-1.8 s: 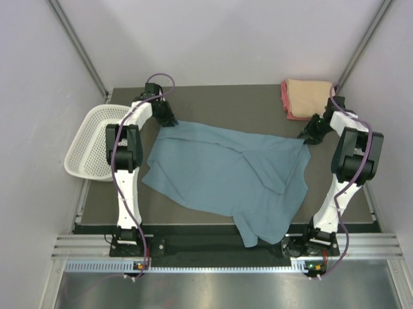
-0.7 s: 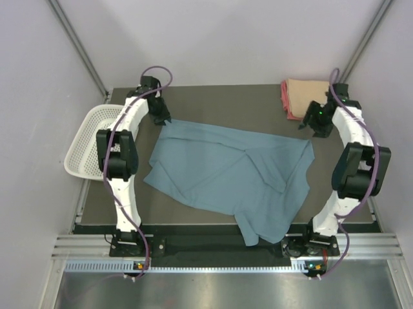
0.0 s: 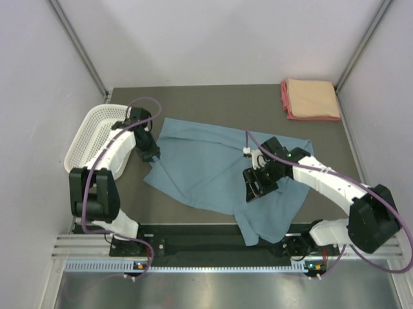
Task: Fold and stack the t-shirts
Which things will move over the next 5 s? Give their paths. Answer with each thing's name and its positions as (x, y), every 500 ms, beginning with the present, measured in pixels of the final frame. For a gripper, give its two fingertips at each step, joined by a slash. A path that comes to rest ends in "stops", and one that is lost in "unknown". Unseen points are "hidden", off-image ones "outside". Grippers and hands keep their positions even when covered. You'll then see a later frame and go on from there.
robot's left gripper: (154, 162)/(158, 159) (142, 181)/(147, 178) (145, 181)/(148, 179) (140, 183)/(140, 183) (132, 198)/(140, 189) (152, 135)/(162, 129) (172, 128)/(181, 123) (173, 128)/(182, 123) (172, 126)/(180, 120) (171, 123)/(179, 117) (170, 127)/(178, 122)
robot's right gripper: (248, 201)/(258, 197) (250, 205)/(261, 200) (250, 203)/(261, 198) (249, 190)/(262, 187) (259, 165)/(273, 166) (279, 143)/(295, 151) (296, 141)/(310, 150) (300, 143)/(306, 146) (299, 142)/(305, 145) (302, 133)/(316, 140) (284, 132)/(297, 133)

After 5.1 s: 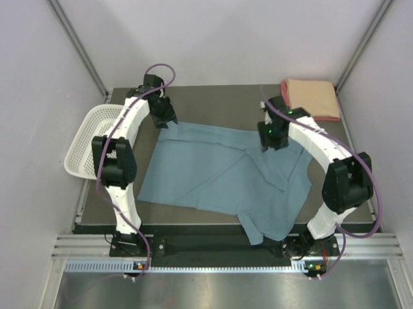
robot's left gripper: (168, 127)/(177, 123) (168, 143)/(177, 139) (168, 142)/(177, 138) (168, 139)/(177, 135) (169, 139)/(178, 136) (170, 139)/(179, 135) (172, 140)/(180, 136) (172, 140)/(180, 136) (172, 140)/(181, 137) (172, 141)/(181, 137) (172, 148)/(181, 144)
robot's right gripper: (265, 150)/(276, 148) (257, 170)/(265, 167) (263, 168)/(264, 168) (272, 155)/(273, 154) (280, 145)/(285, 144) (270, 149)/(273, 149) (267, 158)/(273, 157) (272, 154)/(278, 153) (274, 152)/(274, 152) (271, 160)/(271, 160) (259, 176)/(259, 176)

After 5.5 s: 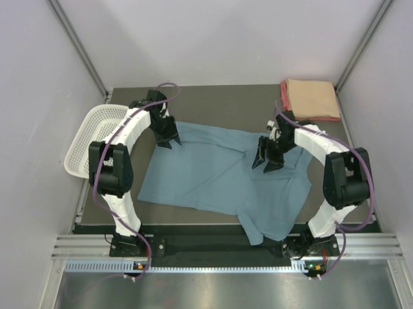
robot's left gripper: (172, 148)/(180, 144) (175, 139)/(183, 136) (175, 141)/(184, 138) stops
robot's right gripper: (254, 168)/(264, 171) (270, 156)/(278, 158) (247, 176)/(255, 174) (250, 177)/(254, 176) (251, 174)/(252, 174) (239, 177)/(245, 176) (274, 175)/(274, 175) (284, 181)/(284, 181) (287, 181)/(290, 182) (287, 181)/(287, 181) (290, 183)/(290, 183)

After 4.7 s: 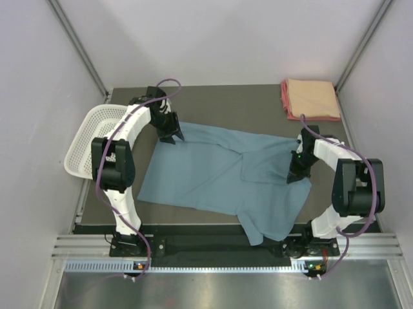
robot's left gripper: (175, 143)/(183, 140) (176, 144)/(184, 140) (176, 144)/(184, 140) (176, 138)/(184, 135) (176, 129)/(184, 125) (176, 129)/(183, 125) (174, 126)/(181, 122) (162, 118)/(171, 116) (164, 119)/(172, 118) (167, 122)/(171, 122) (166, 121)/(166, 121)
robot's right gripper: (289, 182)/(289, 182) (289, 185)/(289, 185) (285, 192)/(285, 192) (302, 143)/(309, 149) (301, 139)/(307, 143) (308, 143)/(308, 143) (308, 141)/(309, 141) (309, 139)/(310, 140) (308, 139)/(309, 140) (308, 140)/(309, 140) (305, 137)/(306, 137)

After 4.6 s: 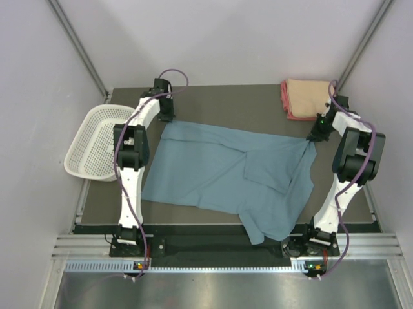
blue t-shirt: (232, 176) (228, 171) (227, 167) (226, 165) stops
robot's left gripper: (170, 122)/(170, 122) (163, 119)/(163, 119) (161, 114)/(161, 114) (152, 116)/(164, 113) (172, 120)/(186, 118) (176, 171)/(191, 168) (171, 173)/(186, 169) (164, 167)/(179, 163) (162, 167)/(176, 162) stops
robot's right gripper: (308, 139)/(309, 140) (303, 133)/(304, 133) (301, 127)/(301, 128) (304, 126)/(318, 131) (276, 146)/(293, 148) (251, 216)/(265, 212) (253, 214)/(254, 214) (231, 187)/(237, 185) (264, 192)/(271, 193) (274, 213)/(277, 215) (271, 209)/(278, 215)

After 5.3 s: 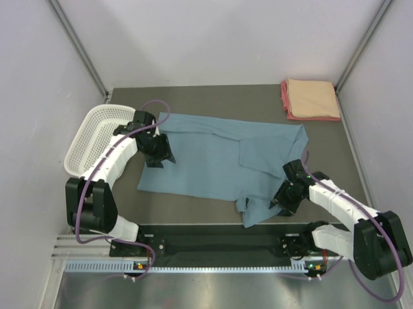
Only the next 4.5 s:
blue t-shirt: (225, 163) (225, 163) (225, 163) (225, 163) (225, 164) (225, 164) (226, 160) (227, 154) (227, 148) (227, 146)
robot's left gripper: (163, 166)/(175, 162) (162, 166)/(173, 161) (155, 166)/(166, 160) (136, 184)/(147, 175) (136, 194)/(143, 187) (138, 189)/(138, 189) (136, 186)/(136, 186) (138, 168)/(138, 168) (146, 138)/(146, 138) (150, 133)/(150, 133)
robot's right gripper: (271, 208)/(278, 213) (271, 208)/(272, 209) (276, 205)/(276, 205) (284, 207)/(284, 207) (285, 207)/(285, 207) (284, 208)/(284, 208) (287, 203)/(287, 203) (294, 178)/(294, 178) (292, 156)/(292, 156) (288, 147)/(288, 147)

